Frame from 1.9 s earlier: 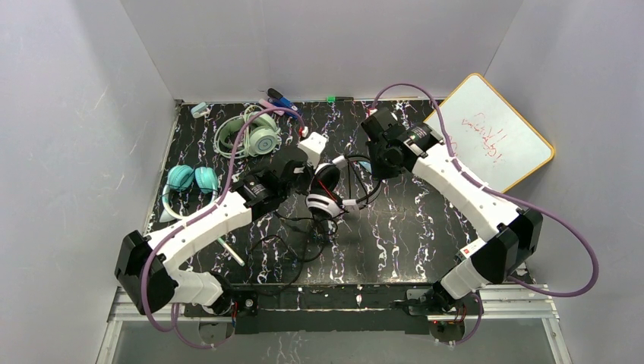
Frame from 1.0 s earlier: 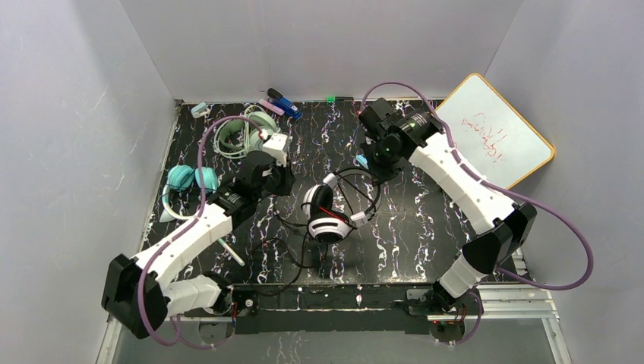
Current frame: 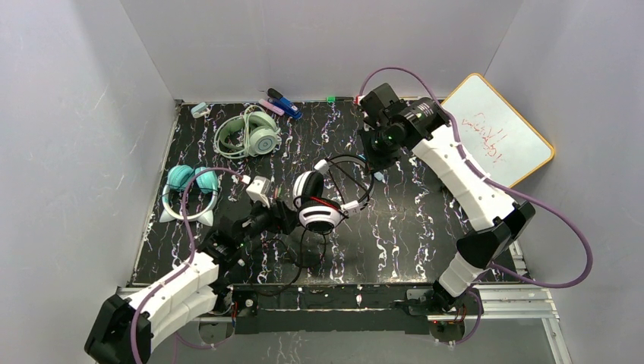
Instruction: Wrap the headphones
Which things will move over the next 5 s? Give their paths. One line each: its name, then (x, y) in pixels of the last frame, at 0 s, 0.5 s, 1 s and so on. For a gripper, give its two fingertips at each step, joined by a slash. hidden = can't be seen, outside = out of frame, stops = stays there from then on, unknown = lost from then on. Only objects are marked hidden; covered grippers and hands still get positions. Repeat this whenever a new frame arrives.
black and white wired headphones: (328, 196) (325, 195) (326, 200) (328, 211) (320, 217) (301, 186) (287, 131) (292, 109) (300, 99) (315, 88) (353, 79)
robot's left gripper: (286, 209)/(302, 214) (291, 216)/(306, 223) (307, 211)/(309, 213) (290, 181)/(291, 181) (300, 169)/(301, 169) (303, 170)/(308, 172) (305, 180)/(311, 181) (313, 190)/(331, 199) (325, 180)/(344, 188) (335, 198)/(335, 198) (317, 217)/(318, 217)
robot's right gripper: (368, 172)/(368, 172) (366, 172)/(366, 172) (364, 173)/(364, 173) (370, 189)/(370, 189) (358, 203)/(358, 203) (345, 169)/(345, 169) (335, 122)/(335, 122) (352, 100)/(352, 100) (354, 103)/(354, 103) (373, 95)/(373, 95) (411, 87)/(411, 87)

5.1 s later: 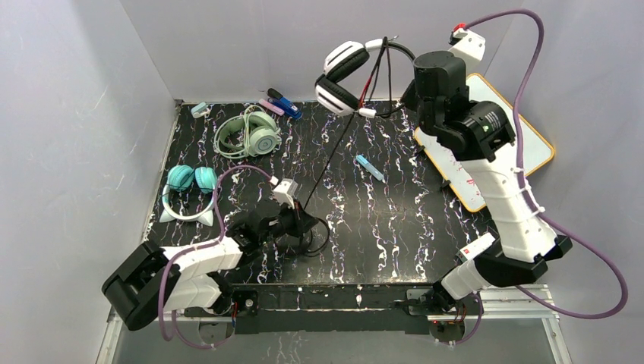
black and white wired headphones: (359, 78) (389, 112) (382, 170) (370, 186) (336, 220) (321, 229) (317, 200) (300, 165) (297, 139) (329, 102) (348, 85)
robot's left gripper: (317, 220)/(318, 220) (320, 224)/(321, 224) (314, 183)/(315, 184) (333, 157)/(333, 158) (320, 155)/(320, 155) (314, 167)/(314, 167) (314, 166)/(319, 170) (310, 179)/(325, 188) (312, 181)/(331, 193) (328, 189)/(333, 192) (333, 210)/(337, 214)
robot's right gripper: (415, 86)/(415, 86) (432, 118)/(432, 118) (423, 171)/(423, 171) (412, 183)/(412, 183) (374, 204)/(374, 204) (358, 212)/(358, 212) (364, 176)/(364, 176) (349, 142)/(349, 142) (354, 124)/(354, 124) (390, 97)/(390, 97) (409, 80)/(409, 80)

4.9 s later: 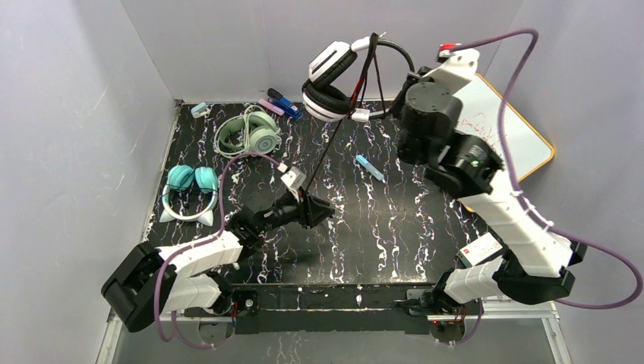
black and white wired headphones: (348, 80) (349, 118) (335, 153) (338, 201) (329, 221) (326, 217) (317, 203) (305, 167) (308, 129) (313, 103) (315, 101)
robot's left gripper: (331, 206)/(335, 211) (327, 214)/(332, 220) (304, 193)/(311, 200) (304, 174)/(309, 183) (303, 156)/(308, 163) (312, 168)/(317, 172) (312, 178)/(322, 186) (309, 185)/(323, 196) (316, 197)/(327, 207) (311, 199)/(329, 210) (310, 198)/(333, 201)
robot's right gripper: (412, 82)/(412, 82) (399, 103)/(399, 103) (382, 141)/(382, 141) (380, 184)/(380, 184) (368, 198)/(368, 198) (365, 193)/(365, 193) (358, 181)/(358, 181) (352, 151)/(352, 151) (363, 127)/(363, 127) (371, 106)/(371, 106) (373, 104)/(373, 104)

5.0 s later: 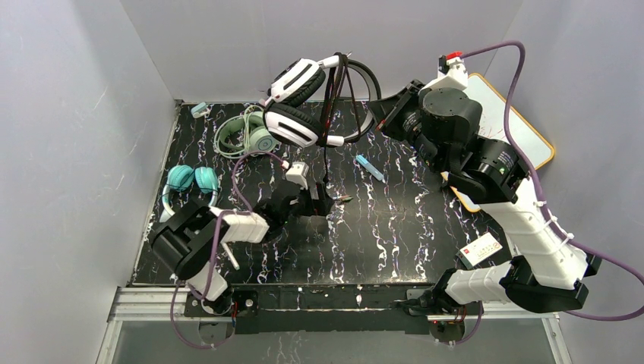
black and white wired headphones: (315, 101) (326, 89) (337, 78) (344, 66) (361, 82) (368, 139) (357, 174) (345, 200) (335, 209) (325, 209) (313, 179)
robot's left gripper: (310, 198)/(334, 200) (337, 182)/(337, 182) (331, 203)/(332, 203) (330, 226)/(331, 226) (326, 236)/(327, 236) (311, 194)/(312, 195) (327, 155)/(328, 156) (305, 145)/(306, 146) (300, 148)/(301, 149) (316, 165)/(317, 166) (328, 164)/(328, 164)
robot's right gripper: (373, 104)/(373, 104) (380, 101)/(380, 101) (400, 79)/(400, 79) (401, 56)/(401, 56) (411, 76)/(411, 76) (409, 128)/(409, 128) (393, 164)/(393, 164) (389, 178)/(389, 178) (375, 183)/(375, 183) (362, 182)/(362, 182) (356, 153)/(356, 153)

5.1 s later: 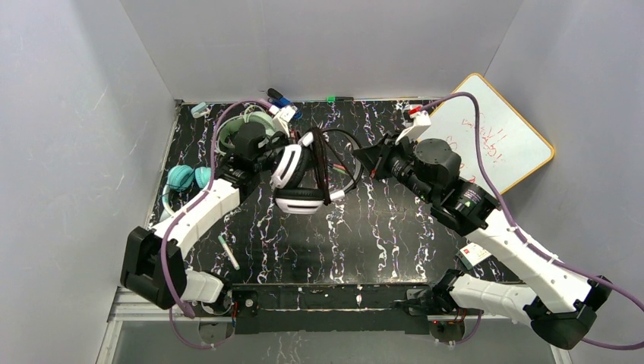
black and white wired headphones: (311, 174) (314, 185) (328, 223) (332, 236) (334, 238) (333, 232) (332, 221) (329, 181) (324, 162) (316, 155) (315, 154)
robot's left gripper: (328, 162)/(329, 162) (329, 193)/(330, 193) (333, 237)/(333, 236) (341, 246)/(342, 246) (333, 240)/(343, 241) (301, 233)/(314, 233) (297, 208)/(312, 212) (294, 192)/(313, 201) (302, 169)/(316, 179) (309, 157)/(325, 175) (319, 145)/(332, 160)
robot's right gripper: (356, 150)/(356, 150) (358, 171)/(358, 171) (365, 210)/(365, 210) (371, 223)/(371, 223) (369, 222)/(369, 222) (371, 224)/(371, 224) (373, 203)/(373, 203) (380, 166)/(380, 166) (375, 157)/(375, 157) (369, 150)/(369, 150) (368, 149)/(368, 149)

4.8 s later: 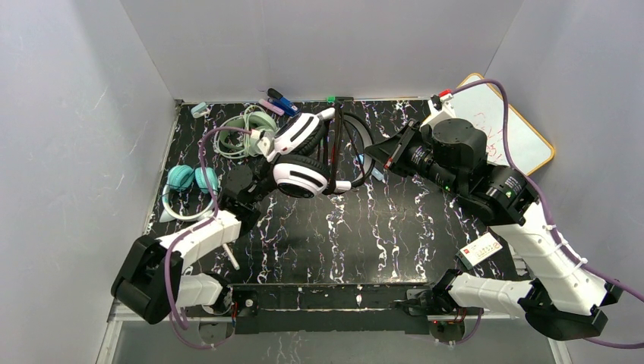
black and white wired headphones: (315, 154) (315, 154) (320, 145) (330, 138) (344, 139) (354, 151) (351, 172) (349, 180) stops
robot's left gripper: (316, 150)/(331, 165) (323, 143)/(330, 152) (329, 142)/(330, 143) (336, 162)/(336, 163) (338, 173)/(339, 174) (347, 189)/(348, 189) (340, 205)/(341, 204) (334, 217)/(335, 216) (338, 206)/(339, 205) (335, 203)/(341, 201) (298, 190)/(326, 190)
robot's right gripper: (368, 149)/(368, 149) (368, 149)/(368, 149) (370, 147)/(370, 147) (380, 152)/(380, 152) (390, 159)/(390, 159) (395, 174)/(395, 174) (388, 190)/(388, 190) (379, 201)/(381, 204) (375, 182)/(390, 198) (374, 187)/(396, 199) (386, 188)/(414, 191)

